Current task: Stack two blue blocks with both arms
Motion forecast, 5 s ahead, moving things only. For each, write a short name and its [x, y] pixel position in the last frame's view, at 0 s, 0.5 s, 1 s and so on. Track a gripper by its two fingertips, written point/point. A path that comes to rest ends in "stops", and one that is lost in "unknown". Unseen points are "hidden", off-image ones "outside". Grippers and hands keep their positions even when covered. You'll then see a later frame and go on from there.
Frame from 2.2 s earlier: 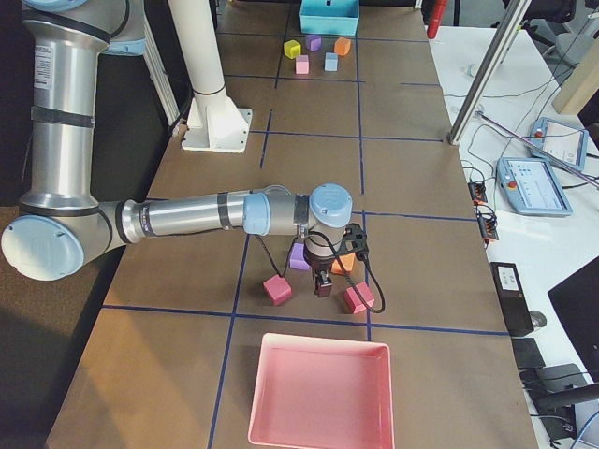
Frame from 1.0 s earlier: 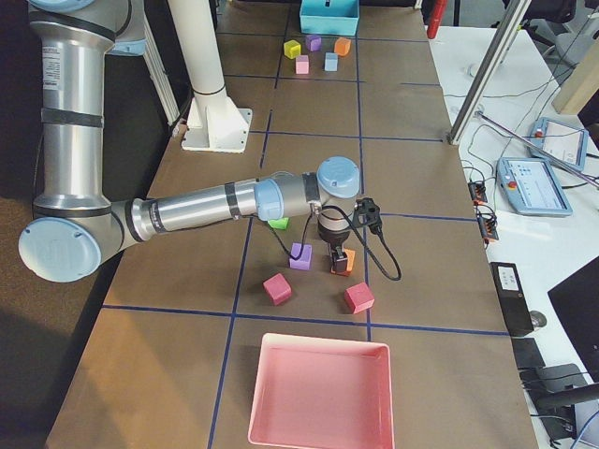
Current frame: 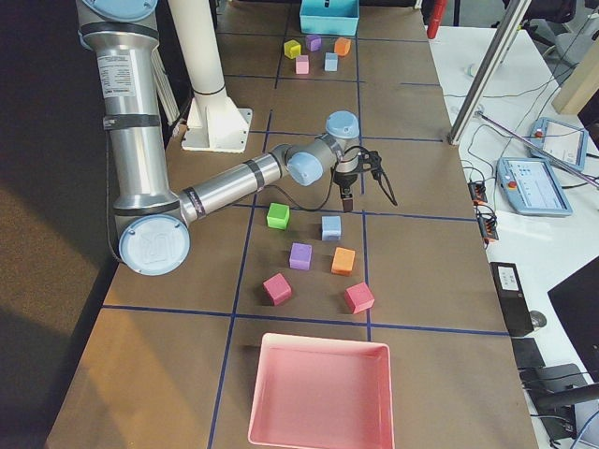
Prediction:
light blue block: [331, 228] [331, 228] [331, 228] [331, 228] [337, 199] [342, 169] [348, 140] [341, 132] [334, 126] stops
robot's right gripper: [344, 190]/[347, 212] [341, 197]/[345, 217] [337, 208]/[340, 228] [330, 218]/[333, 238] [328, 224]/[331, 242] [335, 202]/[338, 214] [347, 139]/[347, 149] [339, 120]/[338, 128] [334, 126]/[333, 134] [337, 122]/[337, 133] [357, 108]/[358, 123]

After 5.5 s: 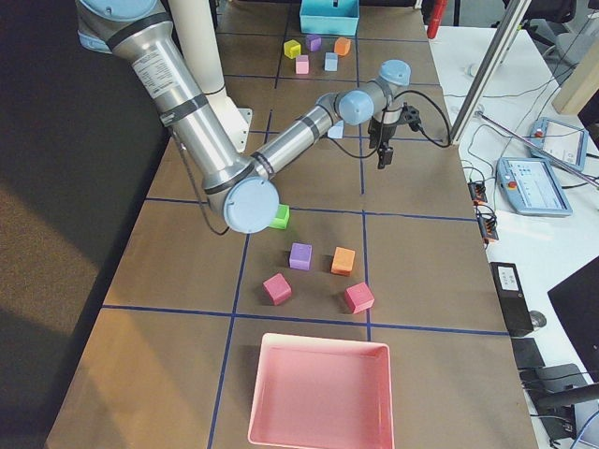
light blue block: [331, 62] [331, 62] [331, 62] [331, 62] [331, 62] [331, 62] [331, 62] [340, 71] [341, 89] [336, 113] [337, 115]
robot's left gripper: [338, 6]/[333, 13] [344, 10]/[340, 18] [338, 38]/[334, 46] [332, 50]/[330, 59] [328, 56]/[326, 65] [325, 61]/[324, 70] [324, 68]/[324, 74] [335, 72]/[335, 78] [332, 96]/[333, 103] [329, 117]/[330, 124] [330, 119]/[330, 127]
robot's right gripper: [371, 155]/[380, 175] [343, 229]/[358, 254] [321, 259]/[334, 287] stops

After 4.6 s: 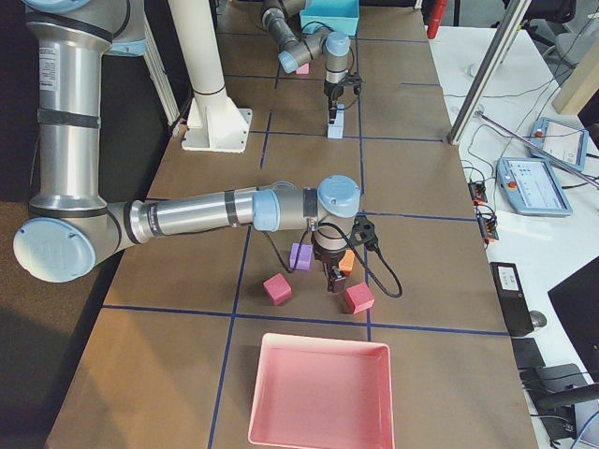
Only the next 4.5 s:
robot's left gripper: [329, 118]/[330, 125] [330, 119]/[331, 127] [332, 116]/[332, 126] [344, 100]/[344, 111] [372, 55]/[368, 64] [362, 15]/[358, 22] [341, 5]/[337, 13] [329, 5]/[326, 13] stops
robot's right gripper: [319, 259]/[332, 288] [319, 259]/[332, 288] [319, 259]/[332, 287] [320, 259]/[332, 288] [319, 259]/[331, 288] [318, 261]/[327, 291] [314, 265]/[321, 295] [314, 267]/[321, 297] [313, 275]/[321, 305] [311, 280]/[317, 310]

